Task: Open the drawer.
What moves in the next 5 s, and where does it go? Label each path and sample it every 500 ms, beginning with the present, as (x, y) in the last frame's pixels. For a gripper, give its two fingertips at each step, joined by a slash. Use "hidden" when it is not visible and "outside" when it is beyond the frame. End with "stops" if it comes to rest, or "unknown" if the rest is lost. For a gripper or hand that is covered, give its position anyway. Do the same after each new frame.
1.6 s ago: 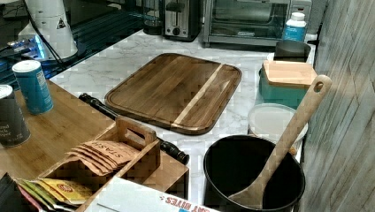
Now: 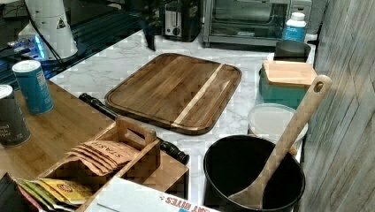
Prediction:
wooden drawer with black handle: (98, 151) (98, 151) (98, 151) (98, 151) (98, 151) (98, 151) (98, 151) (98, 151) (98, 151) (102, 148) (122, 135)
black robot gripper: (111, 48)/(153, 50) (112, 73)/(153, 69) (112, 98)/(152, 88) (141, 90)/(174, 82) (139, 95)/(175, 88) (126, 105)/(164, 99) (113, 115)/(153, 111) (110, 124)/(149, 122) (113, 125)/(152, 126) (120, 123)/(158, 126) (139, 111)/(175, 112)

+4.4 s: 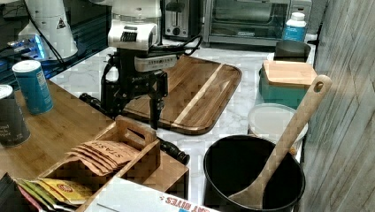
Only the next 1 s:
wooden drawer with black handle: (98, 151) (118, 137) (138, 124)
black robot gripper: (116, 125)/(155, 129) (135, 114)/(172, 115) (155, 102)/(188, 102)

